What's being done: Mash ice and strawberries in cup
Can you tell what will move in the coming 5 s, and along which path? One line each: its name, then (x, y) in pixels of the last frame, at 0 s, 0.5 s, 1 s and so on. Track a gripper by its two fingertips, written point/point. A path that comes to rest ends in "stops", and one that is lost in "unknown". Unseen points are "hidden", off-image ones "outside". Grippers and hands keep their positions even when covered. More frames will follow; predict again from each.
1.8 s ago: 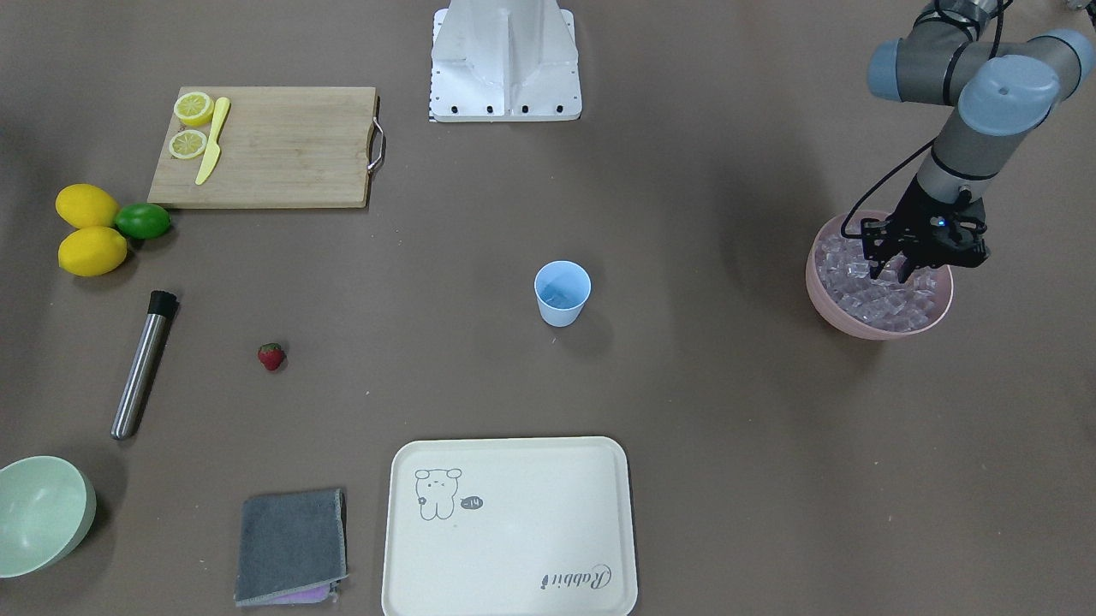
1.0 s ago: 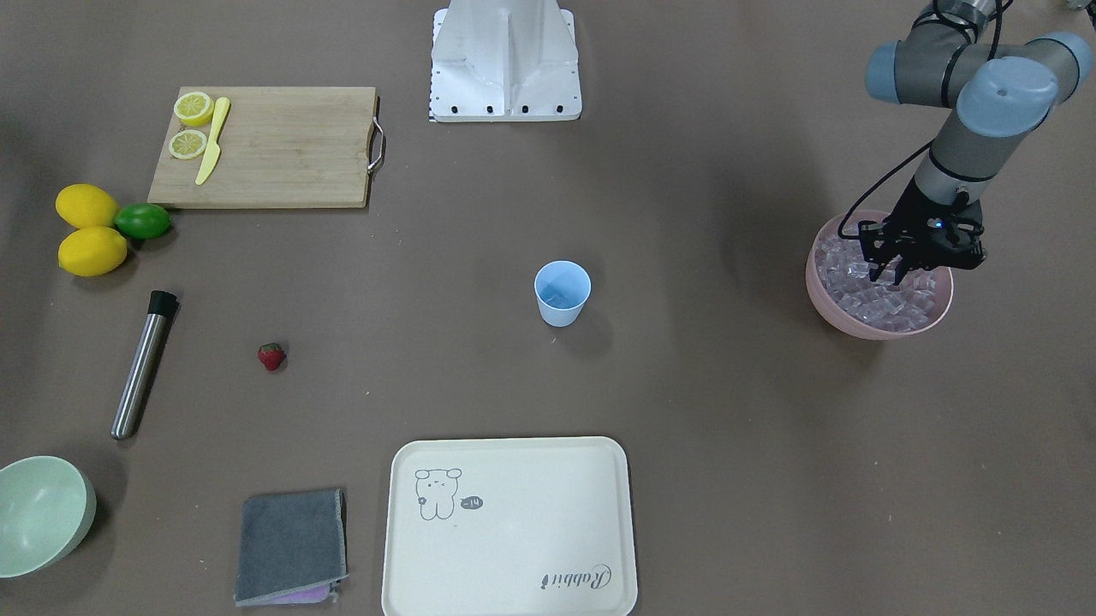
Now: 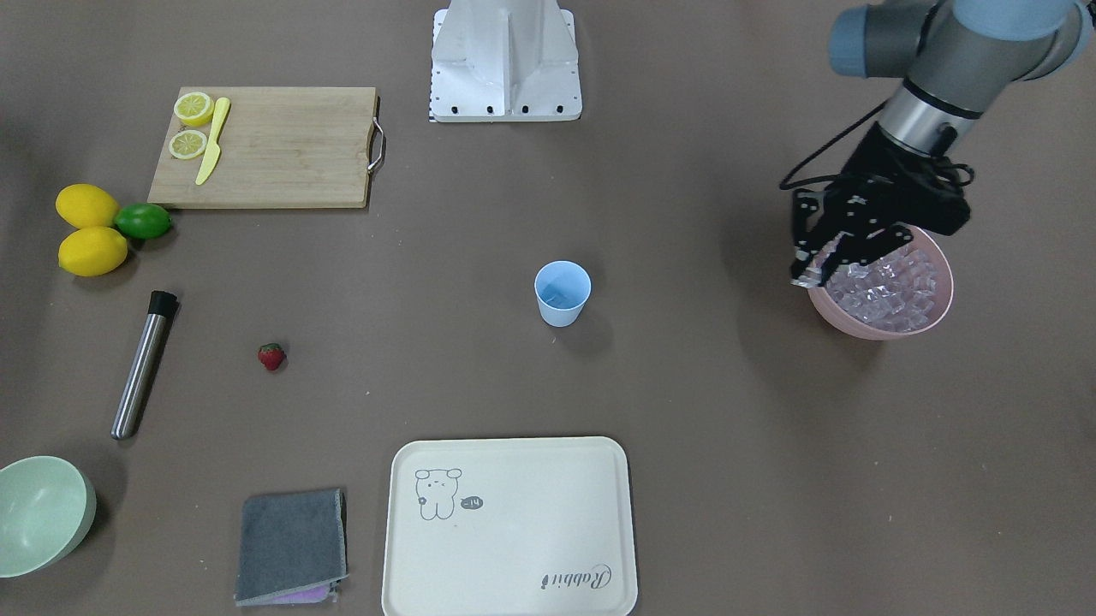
clear ice cube: (810, 275) (655, 274) (581, 274) (560, 274) hidden hidden hidden hidden hidden hidden hidden
robot's left gripper: (820, 282)/(800, 276) (630, 276)/(611, 269) (582, 283)/(565, 277) (568, 279)/(551, 273) (591, 275)/(542, 258) (711, 267)/(642, 253) (874, 247)/(803, 243) (931, 244)/(868, 248) (938, 265)/(884, 270) (909, 268)/(860, 272) (898, 275)/(856, 279)

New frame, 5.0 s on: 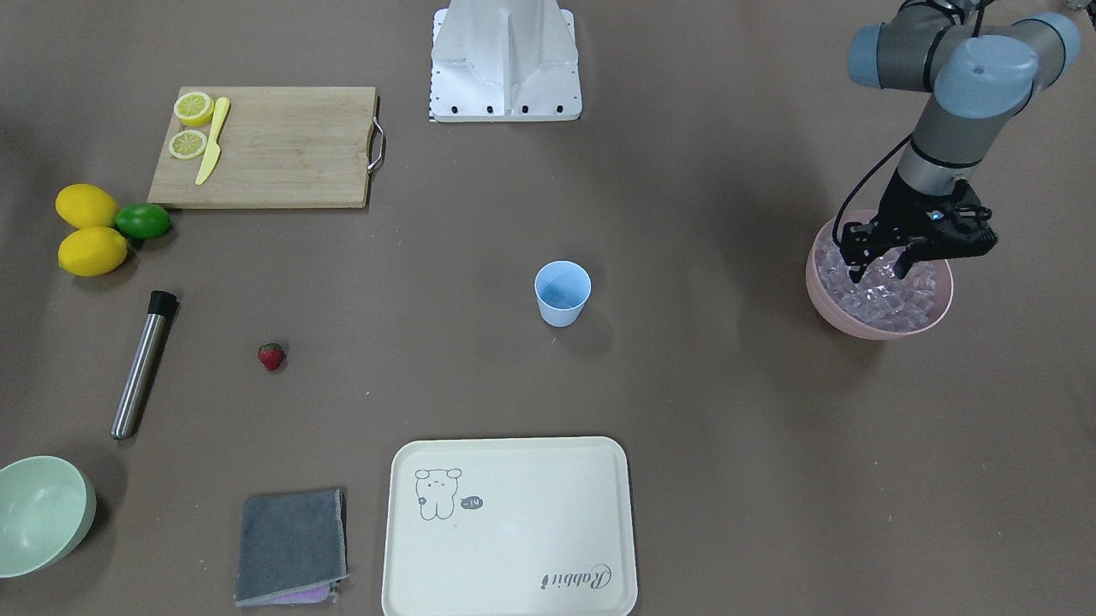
clear ice cube: (865, 274) (865, 274) (865, 274) (864, 273) (862, 271) (864, 270) (870, 269) (854, 283) (826, 306) (745, 303) (660, 298)
robot's left gripper: (898, 275)/(855, 279) (888, 273)/(852, 276) (882, 273)/(850, 275) (879, 271)/(848, 273) (876, 268)/(846, 270) (870, 268)/(845, 269) (868, 268)/(849, 268) (919, 280)/(898, 280) (845, 303)/(824, 303) (642, 290)/(623, 287) (577, 274)/(559, 271)

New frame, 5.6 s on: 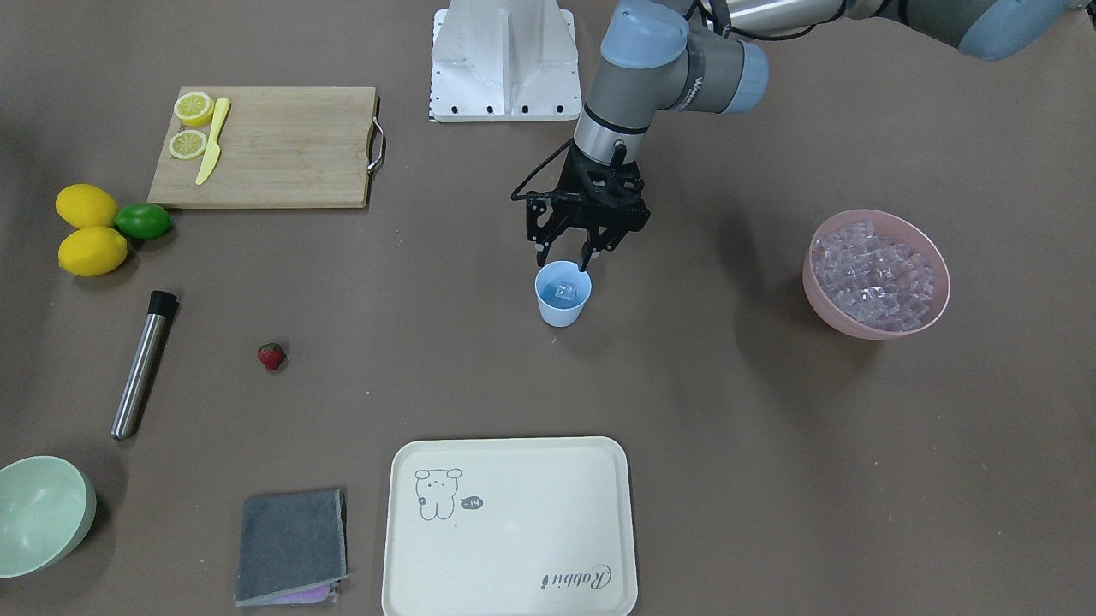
red strawberry: (271, 356) (271, 356) (271, 356) (271, 356) (271, 356) (271, 356) (270, 356) (270, 356) (269, 356) (351, 326) (440, 294)
robot's left gripper: (580, 269)/(544, 264) (632, 286)/(570, 278) (817, 294)/(747, 285) (1032, 276)/(956, 266) (1067, 264)/(991, 254) stops
robot's right gripper: outside outside outside (123, 337)/(39, 353) (292, 346)/(221, 362) (300, 341)/(234, 356) (294, 348)/(230, 362) (295, 352)/(233, 365) (282, 357)/(261, 362) (327, 351)/(305, 358) (444, 296)/(423, 307)

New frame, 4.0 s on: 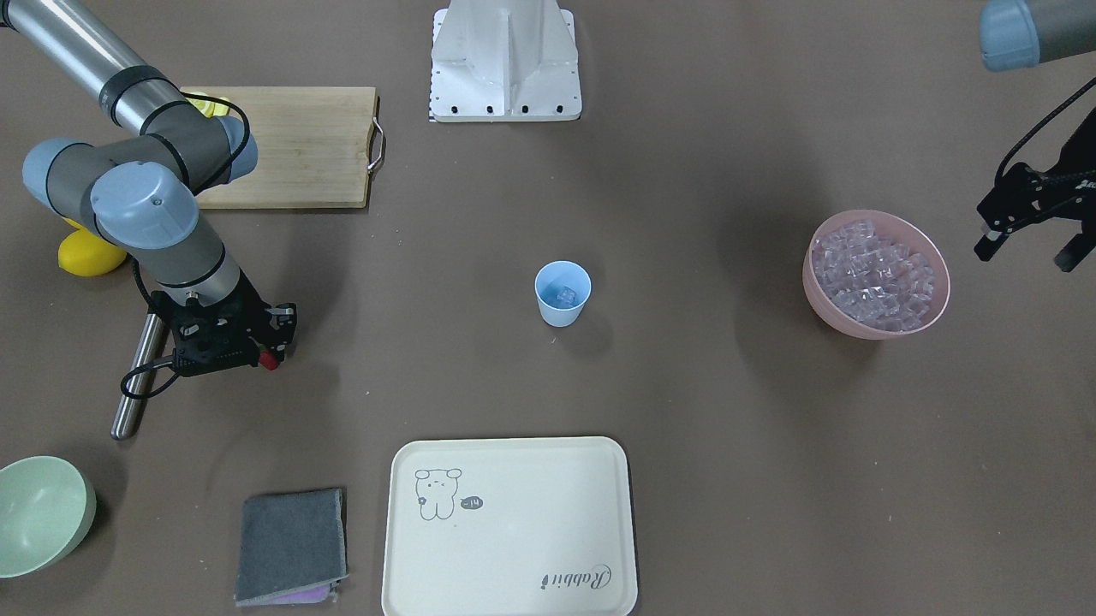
red strawberry: (269, 356) (358, 324) (447, 292) (510, 279) (537, 282) (549, 279) (560, 277) (559, 289) (557, 299) stops
robot's right gripper: (283, 357)/(262, 362) (332, 350)/(310, 357) (453, 292)/(433, 303) (531, 278)/(512, 289) (558, 276)/(539, 287) (572, 273)/(553, 284) (575, 268)/(555, 280) (589, 253)/(535, 282) (502, 281)/(434, 297) (304, 329)/(229, 321) (159, 386)/(85, 374)

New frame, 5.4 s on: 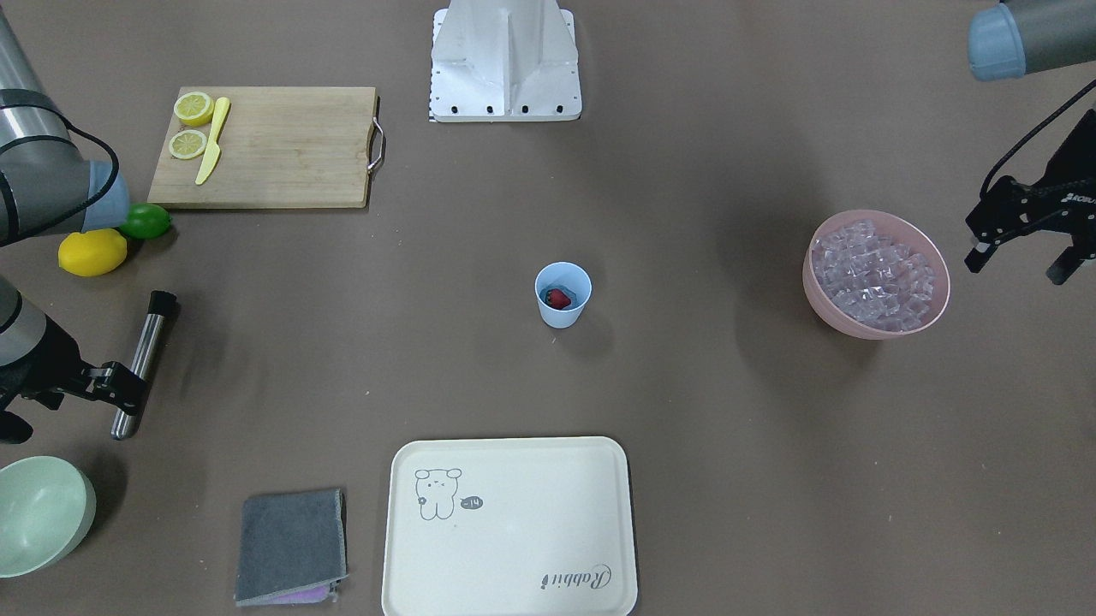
steel muddler with black tip: (144, 364) (144, 364) (144, 365) (149, 370) (171, 376) (220, 383) (325, 358) (429, 332) (480, 298) (531, 265) (568, 243)
robot's left gripper: (1051, 280)/(974, 268) (1044, 282)/(967, 270) (1044, 282)/(966, 270) (1044, 282)/(966, 271) (1045, 282)/(967, 271) (1067, 287)/(989, 279) outside outside outside outside outside
robot's right gripper: (138, 409)/(66, 405) (164, 407)/(97, 406) (166, 404)/(108, 403) (153, 407)/(133, 407) (171, 426)/(149, 426) (231, 432)/(207, 436) (321, 397)/(296, 411) (461, 355)/(436, 370) (555, 304)/(530, 317) (583, 272)/(559, 284) (597, 266)/(574, 279)

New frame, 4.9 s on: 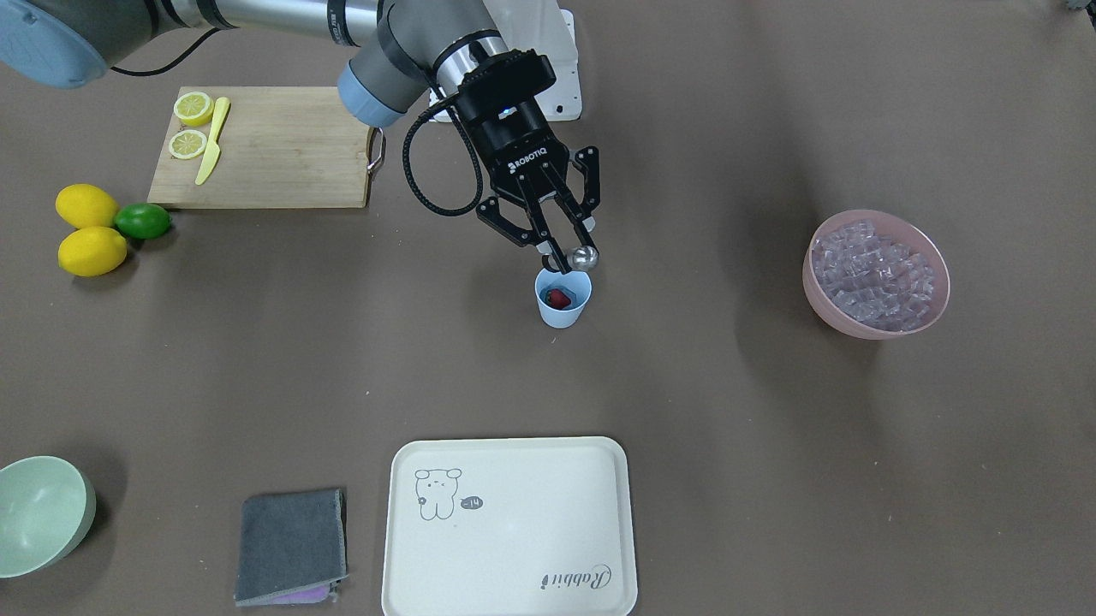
steel muddler with black tip: (569, 240) (568, 253) (567, 267) (567, 276) (566, 281) (565, 286) (571, 282) (579, 275) (574, 275) stops
robot's right gripper: (597, 264)/(574, 277) (590, 278)/(567, 290) (586, 279)/(564, 290) (592, 282)/(569, 292) (586, 291)/(564, 300) (584, 295)/(563, 304) (595, 288)/(574, 297) (607, 283)/(583, 294) (596, 289)/(572, 300) (586, 284)/(564, 293) (586, 284)/(565, 293)

